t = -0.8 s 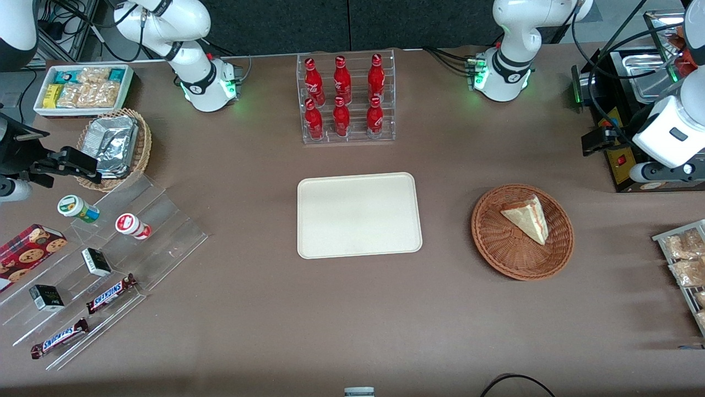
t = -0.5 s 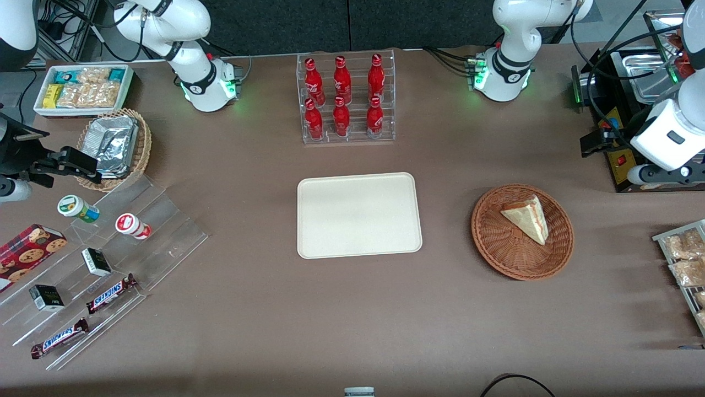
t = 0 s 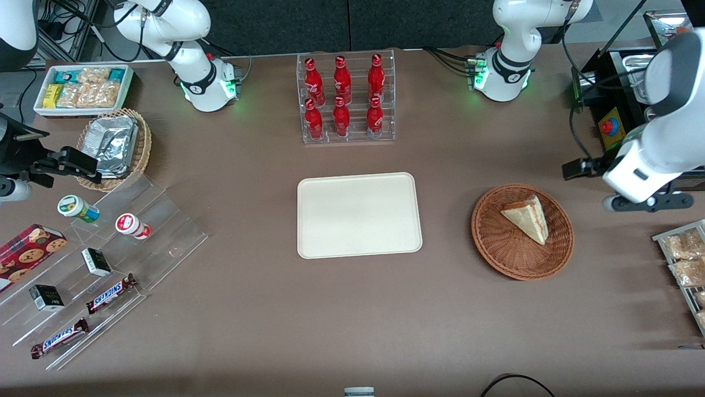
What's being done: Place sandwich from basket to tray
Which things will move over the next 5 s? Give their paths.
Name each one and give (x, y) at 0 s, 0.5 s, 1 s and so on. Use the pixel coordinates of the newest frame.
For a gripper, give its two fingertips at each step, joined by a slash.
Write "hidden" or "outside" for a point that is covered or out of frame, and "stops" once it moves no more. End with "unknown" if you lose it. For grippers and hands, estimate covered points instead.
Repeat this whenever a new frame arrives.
triangular sandwich: (529, 217) (529, 217) (529, 217) (529, 217) (529, 217) (532, 215) (530, 211) (489, 205) (448, 209) (407, 213) (366, 217)
gripper: (568, 177)/(610, 174) (544, 201)/(576, 189) (531, 206)/(555, 188) (525, 208)/(546, 191) (519, 215)/(538, 197) (526, 213)/(533, 206) (528, 201)/(534, 197) (482, 192)/(488, 188) (419, 191)/(426, 188) (375, 196)/(382, 195) (361, 201)/(367, 200)

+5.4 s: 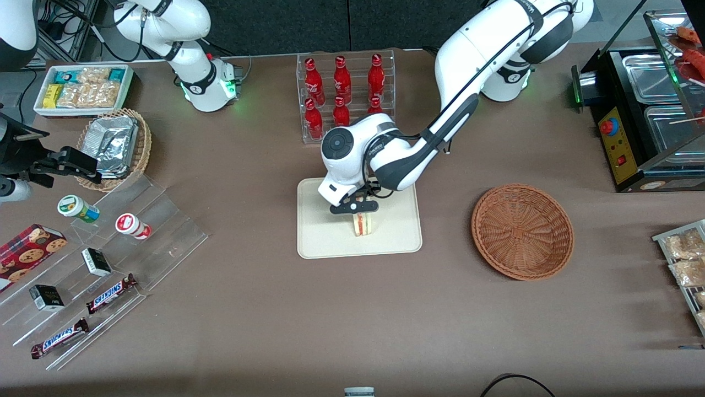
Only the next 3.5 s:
gripper: (358, 199)/(364, 198) (352, 199)/(369, 197) (353, 202)/(383, 197) (401, 204)/(436, 191) (460, 195)/(499, 183) (524, 182)/(567, 174) (558, 166)/(602, 162) (590, 130)/(637, 128)

